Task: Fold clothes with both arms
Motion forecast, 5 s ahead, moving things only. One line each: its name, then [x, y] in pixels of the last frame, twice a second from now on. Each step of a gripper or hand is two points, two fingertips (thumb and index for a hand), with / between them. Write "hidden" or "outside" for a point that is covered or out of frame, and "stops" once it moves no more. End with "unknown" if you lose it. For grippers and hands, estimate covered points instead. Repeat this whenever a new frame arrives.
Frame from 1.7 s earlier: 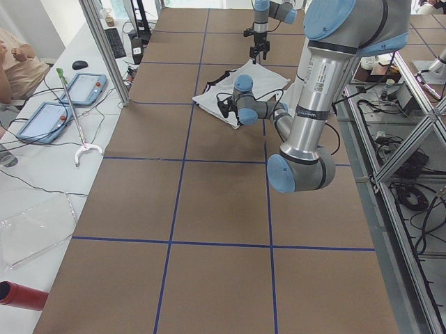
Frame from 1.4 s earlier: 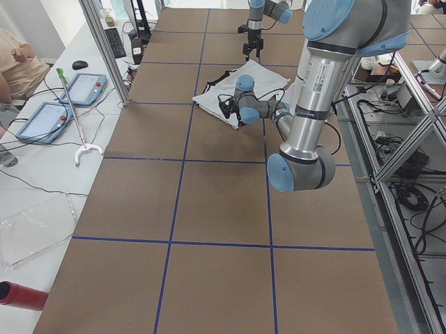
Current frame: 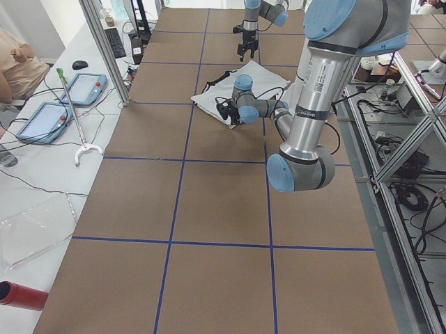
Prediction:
white shirt with black trim: [240, 93] [227, 97] [214, 102] [204, 106] stops
robot's left gripper: [233, 124]/[233, 124] [205, 122]/[205, 122] [169, 113]/[168, 113] [156, 111]/[156, 111] [160, 114]/[158, 108] [167, 112]/[166, 106] [170, 113]/[168, 106] [170, 114]/[168, 107] [172, 117]/[170, 110] [172, 117]/[170, 110] [184, 114]/[182, 107]
robot's right gripper: [242, 63]/[251, 59] [240, 62]/[250, 59] [236, 60]/[246, 58] [233, 62]/[243, 59] [232, 73]/[242, 71] [238, 87]/[249, 84] [243, 94]/[254, 90] [243, 95]/[253, 92] [243, 96]/[252, 94] [246, 96]/[248, 95] [247, 90]/[248, 90]

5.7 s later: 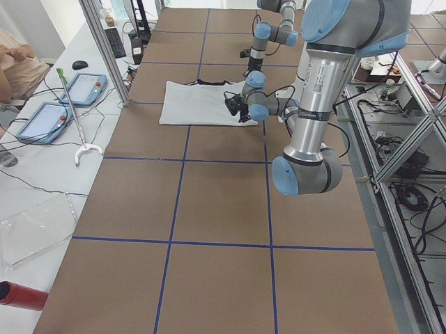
white shirt with black trim: [208, 104] [208, 104] [208, 104] [212, 103] [219, 102] [220, 101] [215, 102] [211, 103] [208, 103] stops
robot's left gripper: [238, 121]/[234, 115] [252, 126]/[247, 119] [253, 125]/[250, 122] [256, 118]/[255, 118] [265, 102]/[265, 102] [261, 93]/[261, 93] [234, 94]/[233, 94] [216, 100]/[215, 100] [201, 110]/[201, 109] [182, 118]/[181, 116] [167, 122]/[165, 113]
robot's right gripper: [249, 89]/[250, 88] [249, 88]/[250, 88] [249, 88]/[250, 87] [251, 86]/[251, 86] [262, 80]/[263, 80] [257, 72]/[258, 72] [236, 73]/[237, 73] [219, 76]/[220, 76] [210, 81]/[211, 81] [195, 80]/[199, 79] [179, 66]/[189, 62]

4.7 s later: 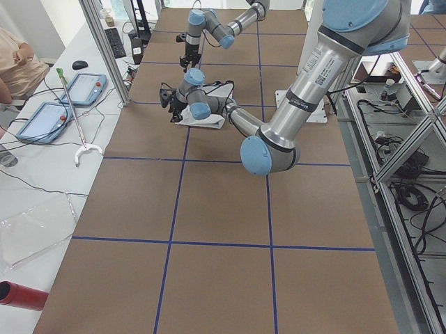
hand (person's right) on the left: [22, 54]/[24, 61] [22, 54]/[25, 60] [23, 54]/[27, 59] [24, 54]/[28, 58] [33, 62]/[37, 67] [42, 69]/[47, 73] [40, 56]/[44, 62] [42, 58]/[46, 63] [45, 62]/[48, 67] [47, 65]/[51, 70] [55, 67]/[59, 74]
hand (person's left) on the right: [22, 47]/[17, 52] [22, 48]/[18, 53] [22, 48]/[19, 53] [23, 49]/[19, 54] [33, 61]/[33, 66] [45, 67]/[47, 73] [46, 66]/[47, 72] [46, 65]/[46, 70] [46, 64]/[45, 69] [47, 63]/[43, 67] [49, 63]/[48, 68]
robot's left gripper: [172, 121]/[170, 113] [165, 123]/[164, 114] [151, 144]/[156, 134] [139, 166]/[147, 155] [136, 201]/[146, 189] [153, 209]/[163, 196] [149, 198]/[163, 179] [151, 200]/[165, 180] [151, 199]/[165, 179] [152, 194]/[166, 174] [153, 196]/[167, 176]
robot's right gripper: [186, 73]/[192, 71] [178, 63]/[187, 58] [179, 43]/[186, 37] [190, 23]/[193, 17] [204, 16]/[206, 11] [211, 15]/[212, 9] [211, 16]/[212, 10] [210, 17]/[211, 12] stops

